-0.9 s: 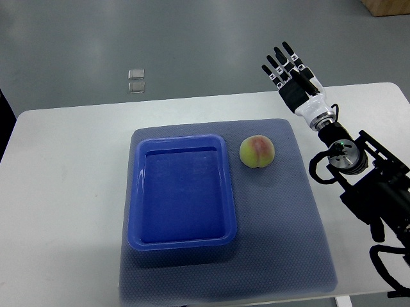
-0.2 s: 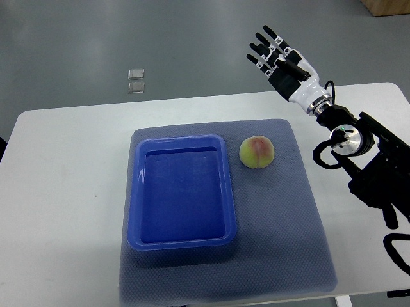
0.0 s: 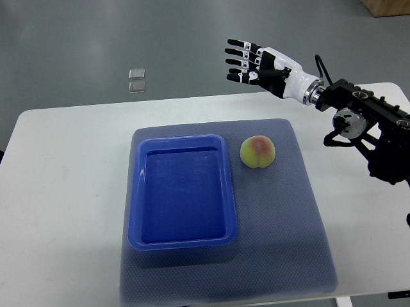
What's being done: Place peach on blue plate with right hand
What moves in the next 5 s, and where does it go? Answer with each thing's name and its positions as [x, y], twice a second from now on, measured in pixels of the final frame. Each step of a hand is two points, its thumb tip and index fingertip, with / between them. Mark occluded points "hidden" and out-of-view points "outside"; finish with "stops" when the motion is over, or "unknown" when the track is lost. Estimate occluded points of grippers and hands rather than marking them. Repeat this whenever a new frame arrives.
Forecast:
yellow-red peach: [257, 152] [257, 152] [257, 152] [256, 152] [248, 137] [233, 113] [218, 88] [157, 164] [166, 190] [174, 184] [172, 184]
black and white robot hand: [250, 76]/[229, 42] [265, 137]/[234, 106] [261, 158]/[233, 127] [258, 167]/[234, 137] [248, 157]/[224, 128] [233, 134]/[208, 107] [218, 111]/[191, 85] [156, 184]/[133, 161] [167, 207]/[145, 188] [174, 200]/[154, 181] [176, 142]/[156, 107]

